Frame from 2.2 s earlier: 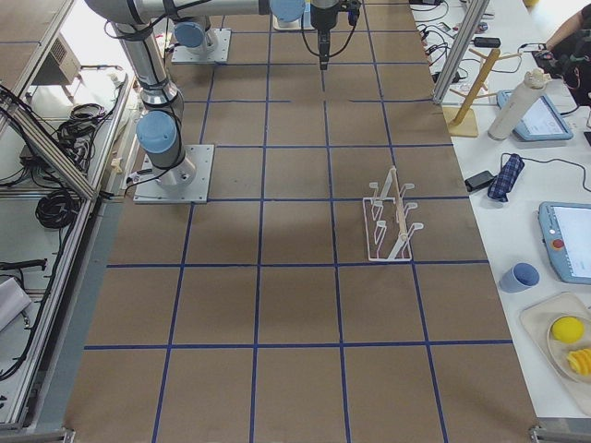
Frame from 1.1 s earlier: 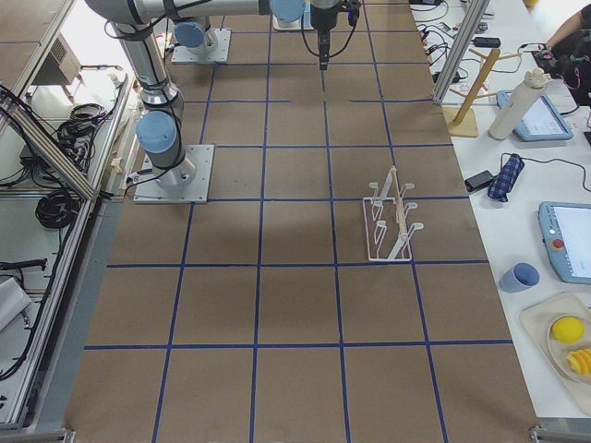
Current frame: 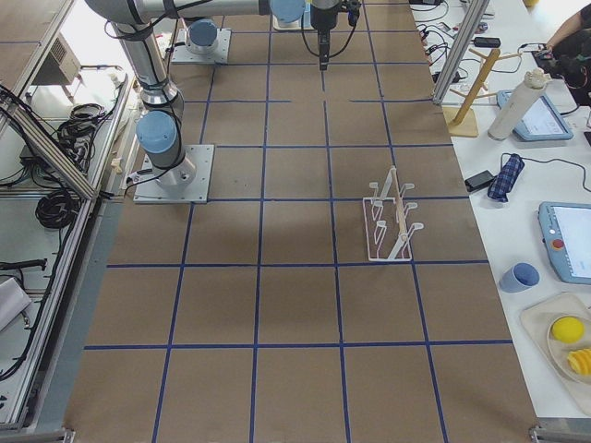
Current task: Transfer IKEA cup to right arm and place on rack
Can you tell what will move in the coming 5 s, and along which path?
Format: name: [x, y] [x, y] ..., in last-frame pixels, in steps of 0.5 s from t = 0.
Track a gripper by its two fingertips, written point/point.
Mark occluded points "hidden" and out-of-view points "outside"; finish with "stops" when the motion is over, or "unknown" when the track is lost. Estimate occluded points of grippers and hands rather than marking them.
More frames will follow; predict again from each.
robot's left gripper: outside outside outside outside outside outside/[311, 4] [315, 2]/[310, 7] [314, 3]/[310, 8] [312, 4]/[309, 8] [312, 5]/[309, 9] [309, 9]/[309, 9]

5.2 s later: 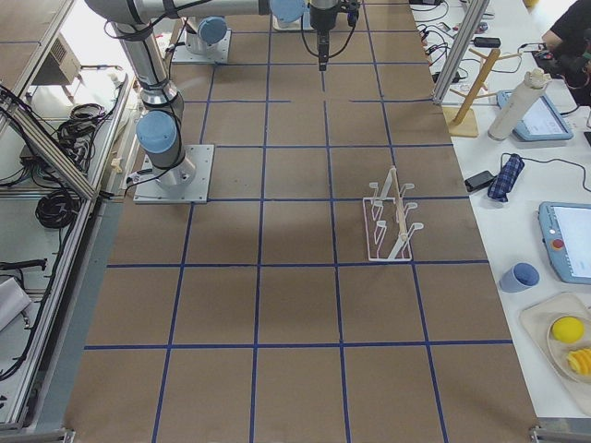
robot's left gripper: [309, 9]/[309, 9] [313, 2]/[313, 2] outside [335, 6]/[336, 6] [337, 12]/[337, 12] [336, 14]/[336, 13] [331, 18]/[331, 18] [325, 25]/[325, 24] stops
robot's right gripper: [322, 53]/[322, 70] [322, 53]/[322, 70] [323, 51]/[324, 69] [326, 49]/[327, 67] [333, 62]/[335, 80] [335, 89]/[337, 114] [336, 80]/[330, 110] [337, 51]/[323, 80] [338, 27]/[316, 49] [333, 24]/[309, 40] [339, 27]/[315, 42]

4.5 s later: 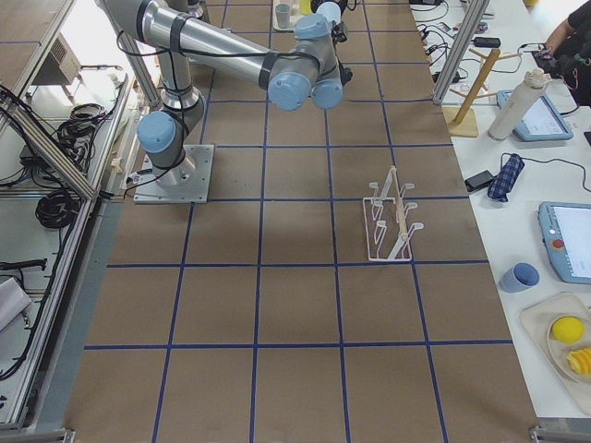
light blue cup: [329, 15] [328, 15] [328, 15] [327, 16] [327, 16] [327, 16] hidden hidden hidden hidden [369, 149]
robot's left gripper: [324, 27]/[324, 26] [323, 29]/[323, 28] [323, 29]/[323, 28] [323, 28]/[324, 28] [323, 28]/[324, 28] [323, 28]/[324, 28] [322, 32]/[326, 22] [323, 31]/[332, 12] [330, 26]/[339, 14] [335, 15]/[342, 15] outside/[332, 3]
robot's right gripper: [333, 24]/[309, 40] [338, 27]/[314, 42] [342, 23]/[318, 38] [340, 20]/[317, 34] [339, 19]/[320, 32] [340, 21]/[323, 33] [345, 26]/[329, 38] [348, 41]/[334, 56] [345, 74]/[338, 93] [359, 111]/[357, 129] [386, 133]/[387, 149]

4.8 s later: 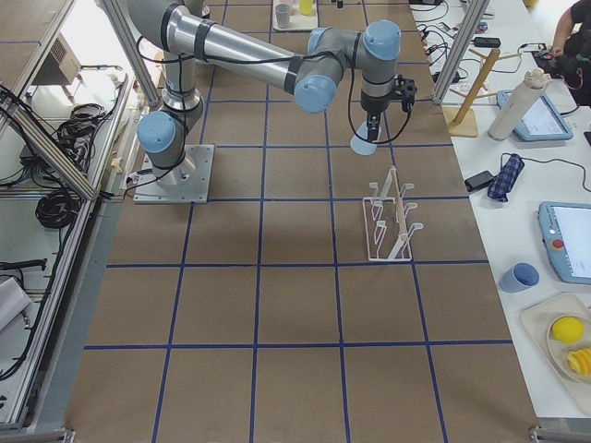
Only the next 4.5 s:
light blue cup: [365, 139] [374, 158] [380, 172] [378, 177] [377, 181] [375, 186] [373, 191] stops
robot's left gripper: [333, 4]/[339, 9] outside/[324, 0] outside/[315, 3] outside/[308, 6] outside/[307, 4] outside/[307, 4] outside/[308, 2] outside stops
robot's right gripper: [374, 124]/[373, 141] [390, 142]/[390, 158] [386, 157]/[385, 172] [381, 160]/[380, 176] [384, 166]/[383, 182] [391, 164]/[391, 187] [385, 145]/[386, 167] [361, 94]/[364, 115] [339, 57]/[341, 76] [333, 50]/[334, 68]

